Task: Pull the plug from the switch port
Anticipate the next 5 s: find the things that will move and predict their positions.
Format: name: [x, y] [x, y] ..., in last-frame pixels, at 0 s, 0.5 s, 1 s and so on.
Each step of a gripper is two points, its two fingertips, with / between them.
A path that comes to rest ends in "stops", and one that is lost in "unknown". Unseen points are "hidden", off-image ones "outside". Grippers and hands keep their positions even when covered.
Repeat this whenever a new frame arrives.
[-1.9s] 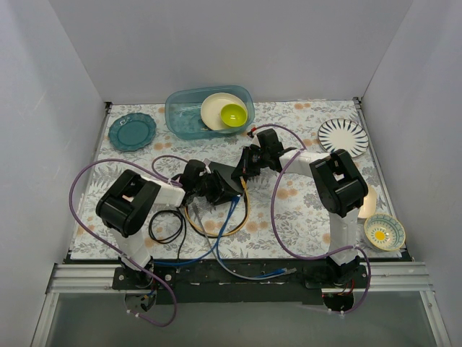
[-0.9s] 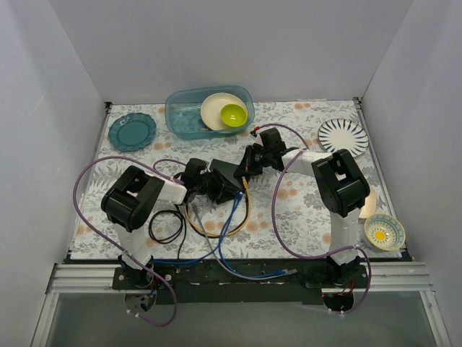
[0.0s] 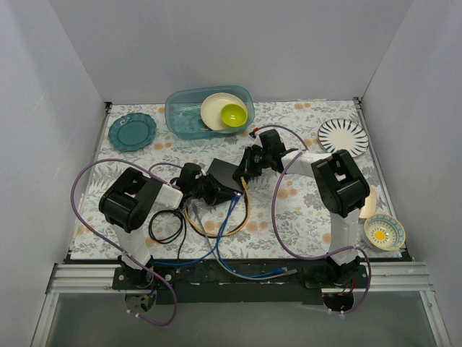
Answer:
blue ethernet cable: [199, 238] [196, 240] [191, 240] [182, 237] stops
blue ethernet cable: [241, 244] [235, 248] [235, 248] [235, 248] [235, 248] [235, 248] [235, 248] [235, 248] [230, 252] [222, 254] [219, 254]
grey ethernet cable: [235, 253] [235, 253] [234, 253] [232, 256] [232, 256] [232, 256] [232, 256] [232, 256] [228, 258] [225, 261] [224, 262]
robot's left gripper: [231, 199]/[233, 196] [224, 205]/[227, 202] [218, 206]/[219, 204] [183, 209]/[188, 201] [225, 193]/[233, 187] [230, 206]/[237, 201] [234, 202]/[238, 199] [234, 202]/[237, 200] [231, 208]/[233, 207] [199, 207]/[201, 205] [180, 190]/[194, 177]
robot's right gripper: [235, 176]/[235, 176] [233, 180]/[233, 180] [237, 182]/[237, 182] [236, 182]/[237, 182] [237, 181]/[237, 181] [236, 181]/[237, 181] [236, 181]/[236, 181] [236, 181]/[236, 181] [236, 182]/[236, 182] [237, 181]/[237, 181] [258, 166]/[260, 166]

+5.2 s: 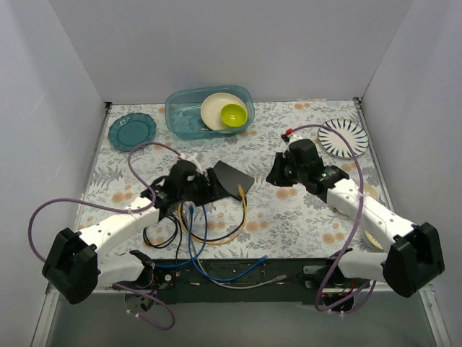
blue ethernet cable: [183, 236] [183, 236] [172, 237] [143, 239] [126, 236] [119, 234] stops
blue ethernet cable: [219, 254] [219, 254] [216, 254] [203, 249] [181, 242] stops
yellow ethernet cable: [214, 218] [213, 218] [194, 218] [155, 215] [138, 213] [130, 213] stops
short black ethernet cable: [212, 218] [210, 216] [213, 202] [223, 182] stops
grey ethernet cable: [224, 262] [224, 262] [221, 260] [208, 255] [188, 250] stops
coiled black power cord: [162, 231] [160, 232] [155, 234] [143, 240] [134, 244] stops
robot's left gripper: [217, 199]/[229, 194] [250, 237]/[261, 239] [226, 217]/[236, 210] [159, 219]/[165, 208] [157, 187]/[166, 175] [209, 219]/[233, 208] [215, 217]/[238, 205] [222, 218]/[234, 212] [204, 228]/[205, 228] [199, 210]/[214, 198] [214, 215]/[230, 205]
robot's right gripper: [267, 178]/[269, 178] [282, 198]/[284, 198] [289, 199]/[290, 199] [293, 208]/[295, 208] [280, 201]/[283, 201] [277, 193]/[279, 193] [281, 196]/[283, 196] [285, 198]/[287, 198] stops

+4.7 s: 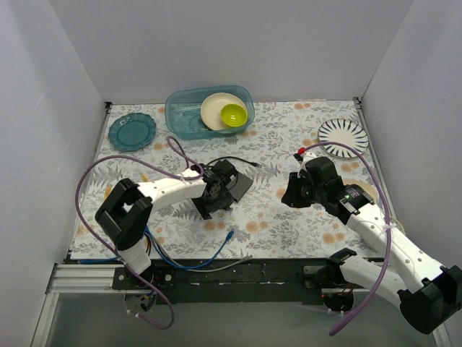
black network switch: [228, 181] [228, 181] [228, 181] [228, 181] [228, 181] [228, 181] [228, 181] [228, 181] [229, 181] [234, 185] [247, 197]
short black ethernet cable: [223, 182] [223, 182] [223, 182] [222, 181] [206, 164] [191, 162] [178, 185] [170, 198] stops
robot's left gripper: [210, 216]/[225, 206] [216, 216]/[231, 206] [210, 211]/[226, 199] [215, 210]/[226, 201] [212, 214]/[214, 212] [165, 182]/[166, 180] [144, 229]/[157, 207] [182, 177]/[189, 162] [197, 166]/[204, 156] [215, 177]/[220, 172] [223, 187]/[228, 182]
robot's right gripper: [282, 199]/[284, 199] [284, 200]/[286, 200] [285, 202]/[287, 202] [286, 202]/[289, 202] [288, 201]/[290, 201] [284, 204]/[286, 204] [280, 208]/[282, 207] [274, 204]/[276, 204] [263, 199]/[263, 199] [264, 193]/[264, 193] [271, 214]/[271, 214]

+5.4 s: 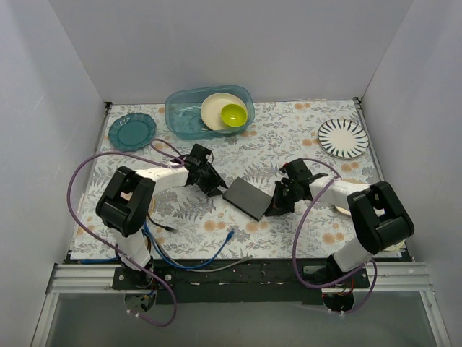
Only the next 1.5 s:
robot's left gripper: [222, 194]/[228, 189] [220, 206]/[225, 201] [201, 203]/[213, 191] [192, 189]/[214, 175]
robot's right gripper: [266, 213]/[266, 213] [272, 195]/[272, 195] [290, 188]/[290, 188] [266, 184]/[288, 179]

